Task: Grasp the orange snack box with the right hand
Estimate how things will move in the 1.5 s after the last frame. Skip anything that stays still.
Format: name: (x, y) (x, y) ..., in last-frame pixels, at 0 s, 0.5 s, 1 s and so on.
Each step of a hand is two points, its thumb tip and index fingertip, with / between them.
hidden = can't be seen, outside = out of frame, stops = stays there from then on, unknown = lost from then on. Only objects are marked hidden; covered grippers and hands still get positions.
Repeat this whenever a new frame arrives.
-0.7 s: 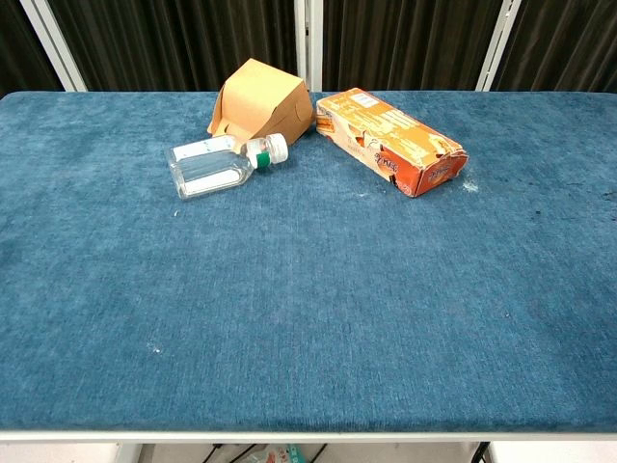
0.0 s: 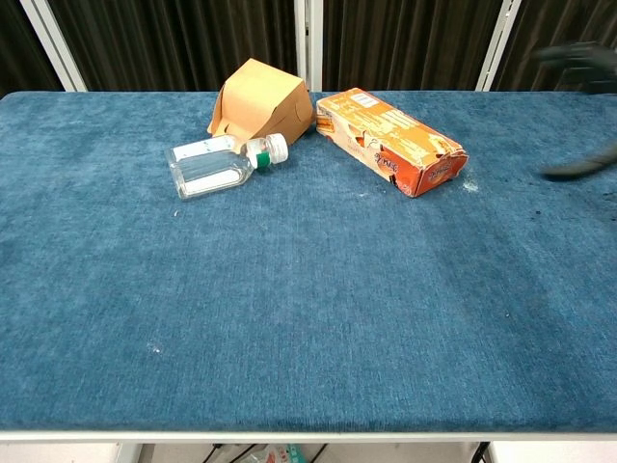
orange snack box: (390, 142) (390, 142) (390, 137) (390, 120)
robot hand: (544, 173)/(536, 55) (372, 157)/(388, 78) (367, 154)/(390, 95) (384, 120)/(390, 85)

